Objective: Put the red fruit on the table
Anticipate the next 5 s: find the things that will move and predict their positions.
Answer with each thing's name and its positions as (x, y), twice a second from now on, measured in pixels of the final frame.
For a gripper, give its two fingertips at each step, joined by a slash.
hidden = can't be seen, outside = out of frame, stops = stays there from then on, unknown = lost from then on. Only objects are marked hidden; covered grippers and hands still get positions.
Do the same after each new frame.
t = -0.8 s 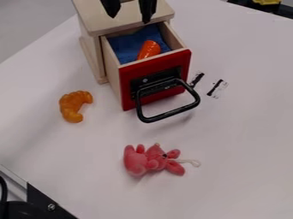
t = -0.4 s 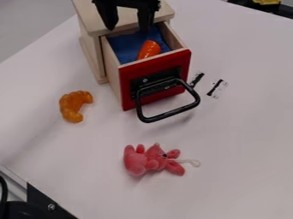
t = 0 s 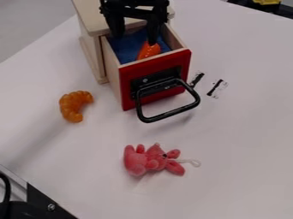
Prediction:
red-orange toy fruit: (148, 52) (148, 52) (148, 54) (146, 55) (146, 45) (170, 43) (190, 66) (202, 119) (202, 141) (205, 145) (206, 146)
black robot gripper: (118, 39)/(152, 45) (124, 52)/(157, 59) (127, 62)/(161, 69) (134, 62)/(156, 67) (135, 51)/(157, 55) (159, 50)/(182, 55) (180, 72)/(203, 80) (192, 123)/(213, 134) (193, 142)/(212, 156) (187, 139)/(214, 160) (185, 136)/(215, 159)

